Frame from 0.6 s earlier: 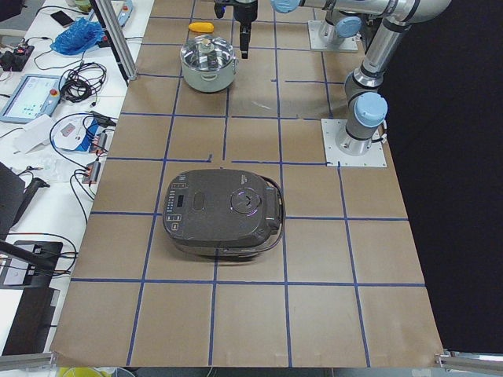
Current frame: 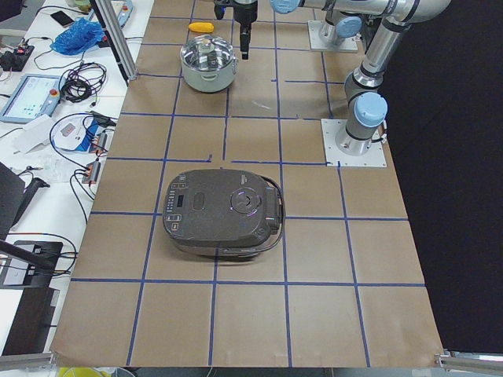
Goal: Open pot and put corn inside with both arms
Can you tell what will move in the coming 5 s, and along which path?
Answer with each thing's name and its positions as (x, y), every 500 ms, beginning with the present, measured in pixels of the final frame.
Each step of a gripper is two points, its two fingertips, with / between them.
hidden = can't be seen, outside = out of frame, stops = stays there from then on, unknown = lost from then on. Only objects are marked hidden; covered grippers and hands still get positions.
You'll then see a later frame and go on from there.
glass pot lid: (207, 52) (207, 52) (207, 52) (207, 52) (207, 52) (204, 49) (195, 44) (192, 80) (189, 116) (188, 129) (189, 132)
yellow corn cob: (201, 27) (201, 27) (201, 27) (201, 27) (201, 27) (201, 24) (200, 15) hidden hidden hidden hidden
left gripper: outside outside outside outside outside (201, 26)/(201, 22) (200, 17)/(200, 13) (203, 36)/(203, 32) (207, 55)/(207, 50) (210, 51)/(210, 46) (214, 37)/(214, 32)
right gripper: (244, 60)/(244, 54) (231, 54)/(231, 48) (217, 47)/(217, 41) (209, 45)/(209, 39) (207, 47)/(207, 43) (203, 46)/(203, 42) (195, 40)/(196, 36) (191, 77)/(192, 73) (187, 114)/(187, 109) (186, 121)/(187, 116) (187, 118)/(188, 111)

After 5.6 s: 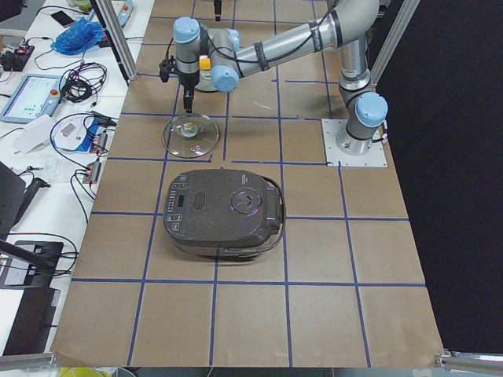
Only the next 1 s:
right gripper: (188, 113)/(189, 106) (207, 88)/(207, 81) (226, 62)/(226, 56)

